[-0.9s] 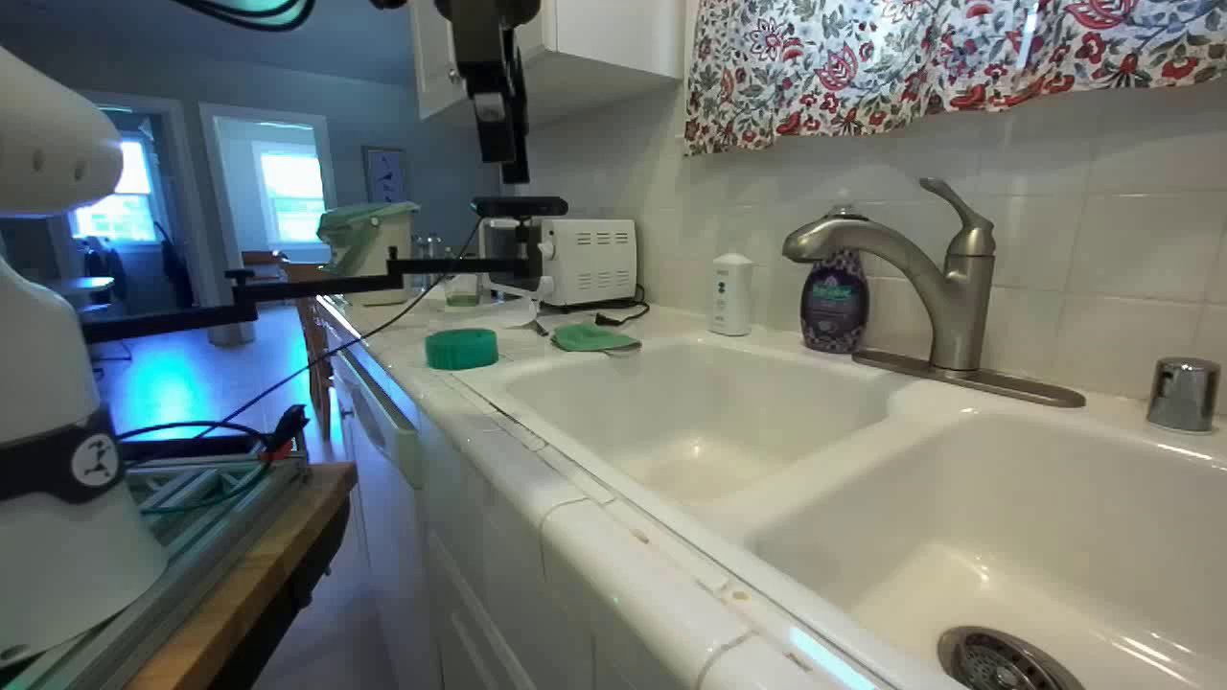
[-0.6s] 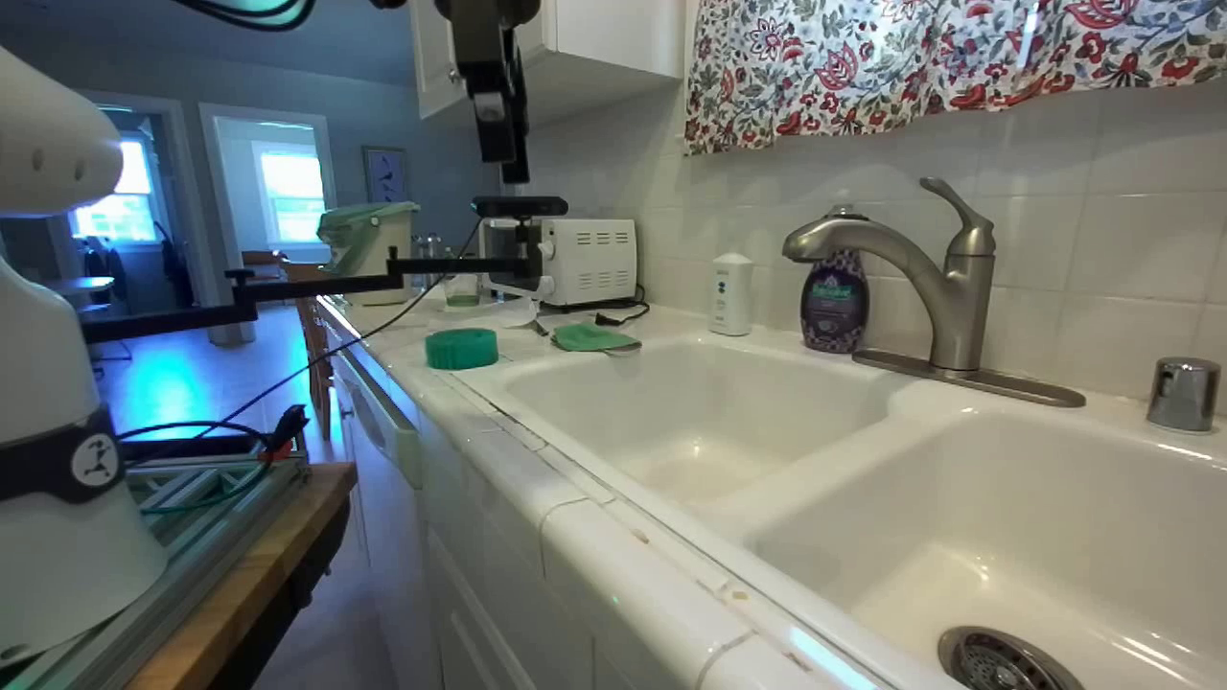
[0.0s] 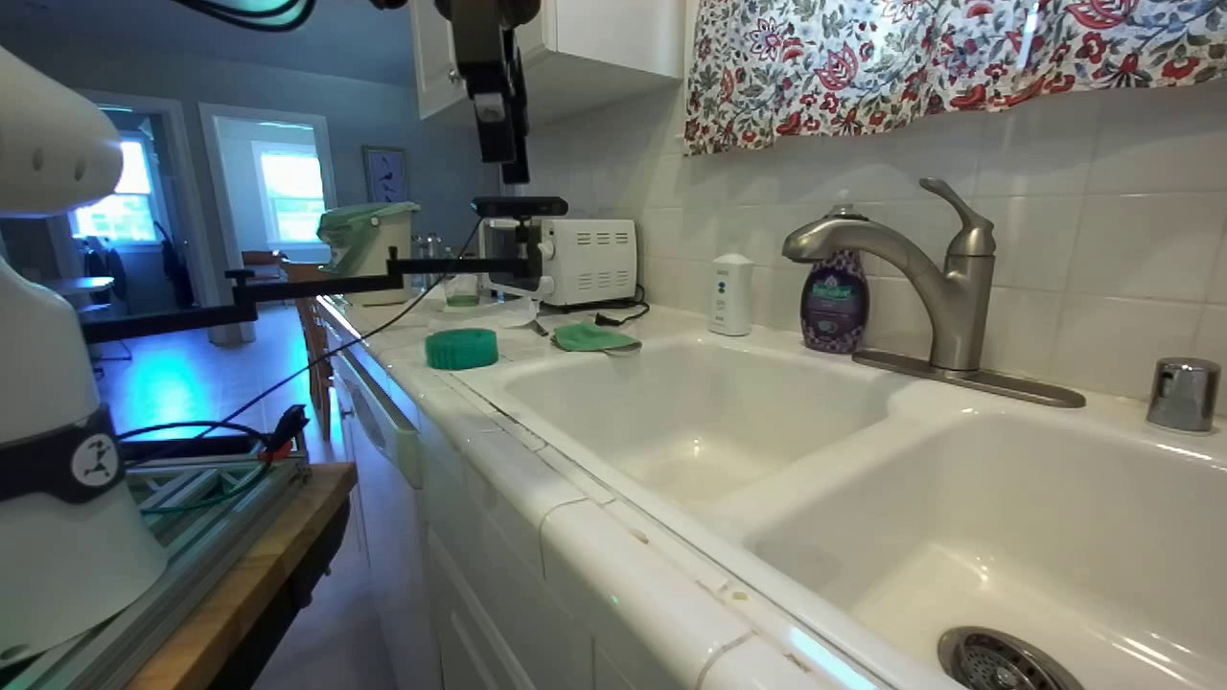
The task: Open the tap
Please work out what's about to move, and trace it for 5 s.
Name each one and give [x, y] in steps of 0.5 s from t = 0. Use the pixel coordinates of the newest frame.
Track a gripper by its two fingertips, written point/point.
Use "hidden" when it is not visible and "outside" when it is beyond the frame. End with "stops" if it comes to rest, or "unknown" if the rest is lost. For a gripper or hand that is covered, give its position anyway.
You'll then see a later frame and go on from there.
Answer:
gripper: [502, 161]/[517, 183] [502, 161]/[517, 183] [502, 161]/[517, 183] [525, 151]/[540, 178] [672, 61]/[664, 116] [668, 57]/[661, 113] [668, 57]/[661, 113] [777, 22]/[738, 73] [864, 57]/[802, 93] [909, 83]/[825, 123] [923, 104]/[835, 147]

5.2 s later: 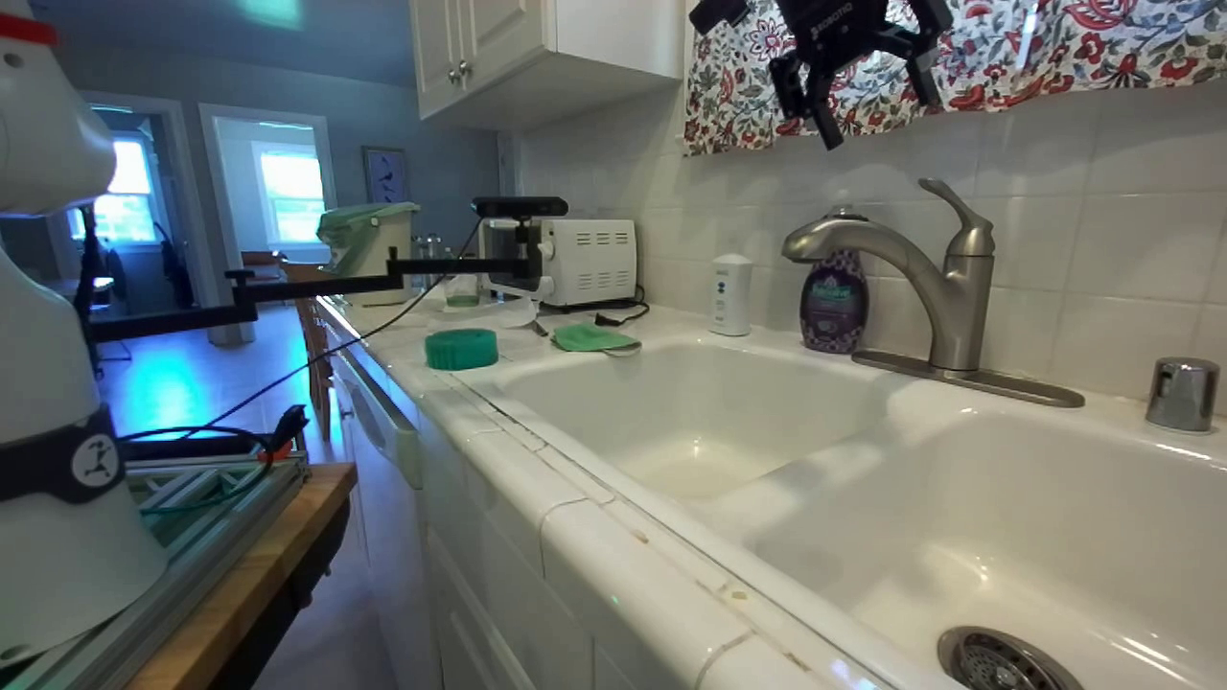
gripper: [929, 102]/[841, 145] [955, 105]/[865, 148] [968, 130]/[881, 175] [960, 140]/[885, 188] [960, 149]/[906, 186] [952, 161]/[905, 194] [942, 177]/[918, 194] [940, 173]/[926, 184] [971, 139]/[970, 140] [982, 141]/[979, 143] [970, 109]/[922, 141]

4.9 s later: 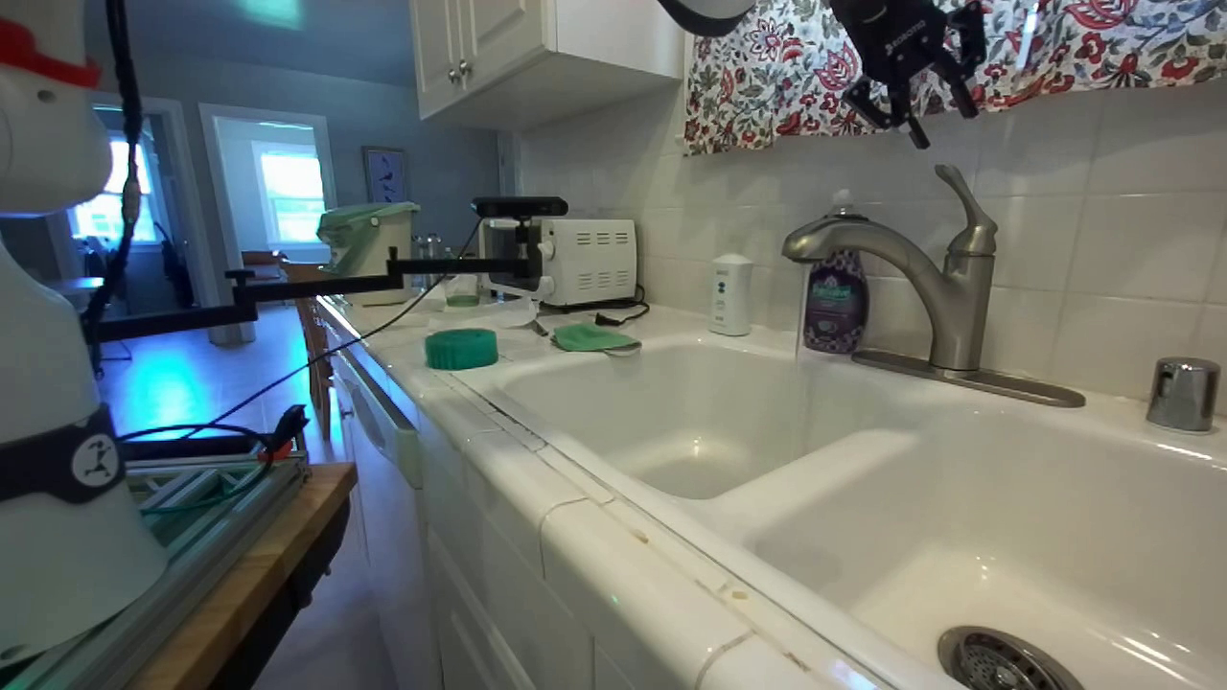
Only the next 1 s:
gripper: [970, 117]/[928, 145] [933, 105]/[847, 141] [898, 103]/[814, 129]

